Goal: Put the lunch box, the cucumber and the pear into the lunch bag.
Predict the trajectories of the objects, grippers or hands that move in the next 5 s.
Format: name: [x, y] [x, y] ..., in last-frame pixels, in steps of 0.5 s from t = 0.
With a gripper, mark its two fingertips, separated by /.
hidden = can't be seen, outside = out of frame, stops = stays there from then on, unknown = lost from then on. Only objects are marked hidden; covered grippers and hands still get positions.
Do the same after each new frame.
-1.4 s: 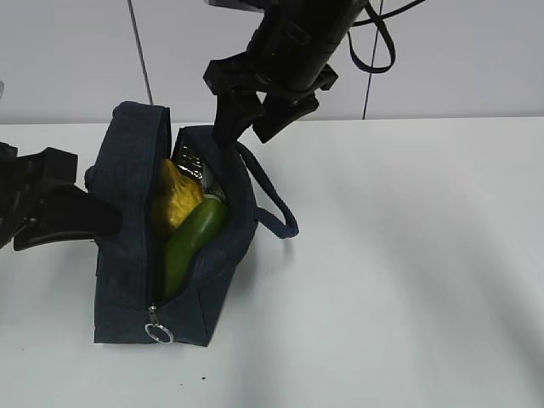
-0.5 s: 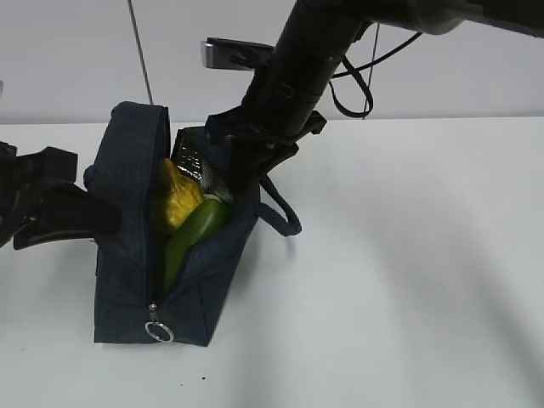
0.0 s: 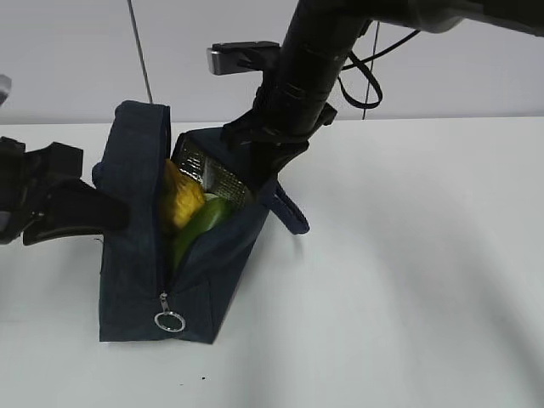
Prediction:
dark blue lunch bag: [177, 223] [208, 222] [238, 221] [269, 220] stops
green cucumber: [194, 236] [220, 242] [245, 247] [271, 253] [273, 255] [275, 253] stops
yellow pear: [180, 197] [212, 198] [243, 199] [275, 201] stops
pale green lunch box: [187, 234] [215, 234] [243, 235] [271, 235] [272, 235] stops
robot's left gripper: [125, 219]/[125, 219] [197, 196]/[197, 196] [227, 208]/[227, 208] [228, 213]/[228, 213] [228, 214]/[229, 213] [229, 214]/[229, 214] [228, 212]/[228, 212] stops
robot's right gripper: [258, 179]/[258, 179] [305, 126]/[306, 126] [328, 161]/[328, 161] [306, 164]/[318, 157] [283, 172]/[318, 154] [284, 111]/[323, 95] [299, 4]/outside [392, 175]/[434, 153] [379, 328]/[415, 309] [308, 315]/[327, 312] [290, 369]/[306, 366]

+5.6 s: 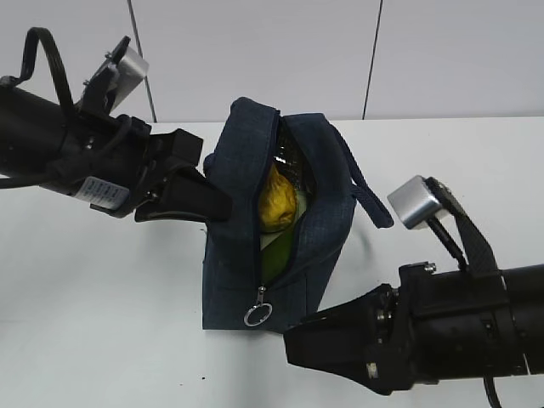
green cucumber: [277, 252] [277, 252] [277, 252] [277, 252] [276, 248] [275, 247] [276, 247] [276, 247] [279, 242] [284, 233] [286, 229]
robot's right gripper: [287, 345]/[301, 335] [294, 352]/[305, 334] [302, 385]/[310, 355] [284, 346]/[294, 309] [266, 337]/[275, 303] [253, 355]/[261, 320] [253, 360]/[261, 325] [260, 357]/[269, 323] [252, 343]/[261, 308] [245, 334]/[257, 297] [250, 327]/[260, 299]

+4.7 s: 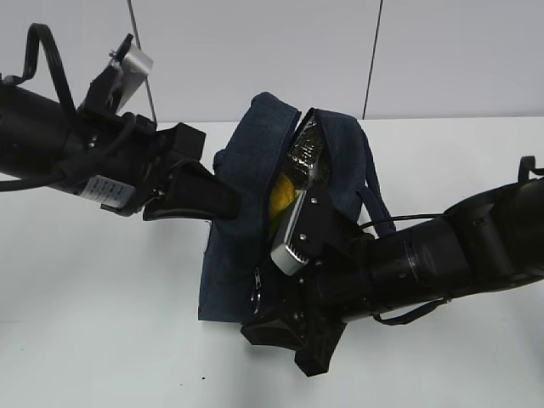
green cucumber: [286, 229] [287, 229] [288, 224] [289, 217] [290, 213] [289, 213] [288, 219] stops
robot's right gripper: [247, 332]/[259, 296] [253, 323]/[261, 302] [254, 328]/[266, 296] [261, 315]/[275, 282] [278, 307]/[293, 275] [278, 304]/[293, 273] [262, 312]/[277, 279] [258, 314]/[273, 282] [254, 312]/[268, 280] [260, 301]/[273, 280] [262, 297]/[271, 282]

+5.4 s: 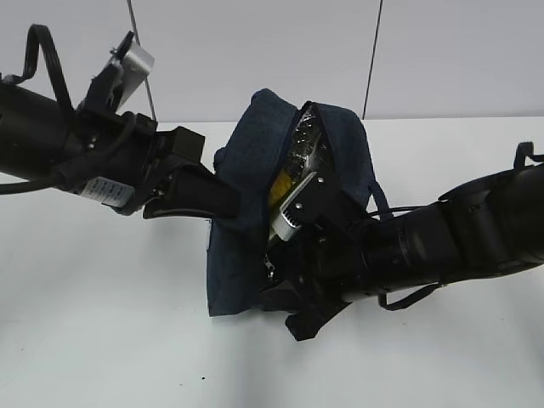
dark blue lunch bag: [283, 207] [283, 207] [282, 207] [282, 207] [282, 207] [282, 207] [281, 207] [276, 208] [268, 210] stops
green cucumber: [287, 218] [287, 218] [286, 218] [285, 219] [285, 226] [285, 231] [284, 236] [279, 234] [272, 231] hidden hidden
yellow pear: [280, 193] [280, 193] [279, 193] [278, 193] [278, 194] [278, 195] [277, 195] [275, 193] [272, 190] [273, 185] [274, 183]
robot's left gripper: [239, 207]/[239, 207] [239, 207]/[239, 207] [239, 207]/[239, 207] [239, 207]/[239, 207] [239, 207]/[239, 207] [239, 208]/[239, 208] [239, 207]/[239, 207] [235, 210]/[235, 210] [225, 218]/[232, 217] [218, 233]/[239, 232] [222, 226]/[239, 225]
robot's right gripper: [265, 296]/[275, 282] [269, 295]/[281, 280] [281, 279]/[294, 265] [273, 282]/[285, 267] [264, 298]/[274, 283] [268, 293]/[270, 289] [262, 305]/[262, 305] [263, 284]/[263, 283] [264, 254]/[264, 254] [263, 238]/[264, 237] [263, 211]/[263, 211]

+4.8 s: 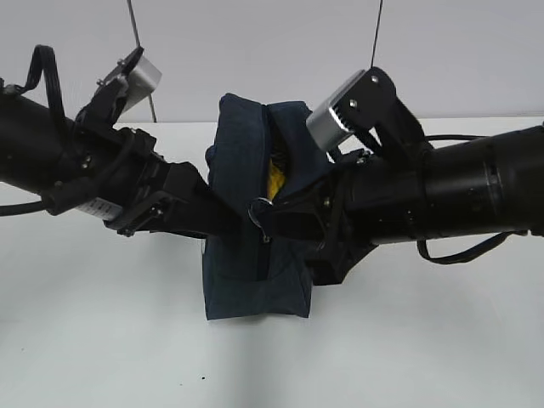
dark blue lunch bag: [265, 208] [264, 208] [266, 208] [265, 213] [264, 219] [264, 223] [264, 228] [265, 231] stops
robot's left gripper: [217, 229]/[238, 227] [241, 240]/[255, 239] [246, 243]/[247, 243] [239, 256]/[240, 256] [237, 265]/[237, 265] [237, 271]/[237, 271] [237, 280]/[237, 280] [237, 283]/[238, 284] [235, 286]/[243, 287] [220, 240]/[238, 237] [197, 178]/[214, 164]
robot's right gripper: [263, 220]/[263, 220] [261, 201]/[262, 201] [267, 167]/[268, 167] [271, 125]/[271, 125] [273, 102]/[274, 102] [277, 90]/[278, 90] [274, 82]/[274, 82] [285, 86]/[285, 86] stops

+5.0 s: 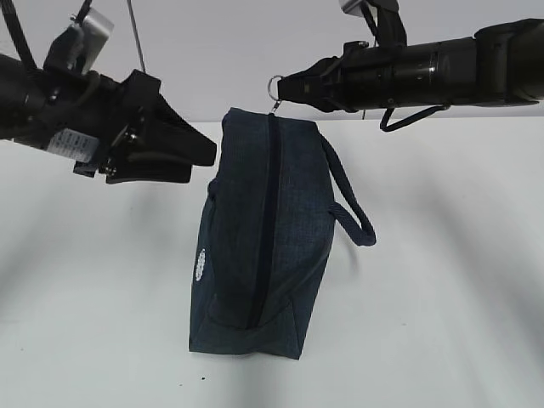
dark blue lunch bag: [264, 235] [264, 235] [264, 236] [264, 237] [263, 237] [256, 226] [248, 215] [247, 216] [247, 217] [241, 222] [234, 223]
robot's left gripper: [197, 172]/[214, 158] [203, 100]/[220, 84] [241, 128]/[257, 117] [254, 132]/[255, 131] [258, 133]/[259, 132] [255, 119]/[256, 118] [256, 102]/[258, 101] [255, 104]/[256, 103] [259, 110]/[260, 109] [258, 118]/[262, 115] [236, 120]/[250, 115]
robot's right gripper: [283, 90]/[283, 90] [282, 90]/[283, 90] [282, 90]/[282, 90] [283, 91]/[283, 91] [291, 93]/[292, 93] [292, 100]/[293, 100] [299, 115]/[300, 115] [297, 117]/[298, 117] [298, 118]/[314, 115] [310, 100]/[329, 93] [322, 101]/[341, 94]

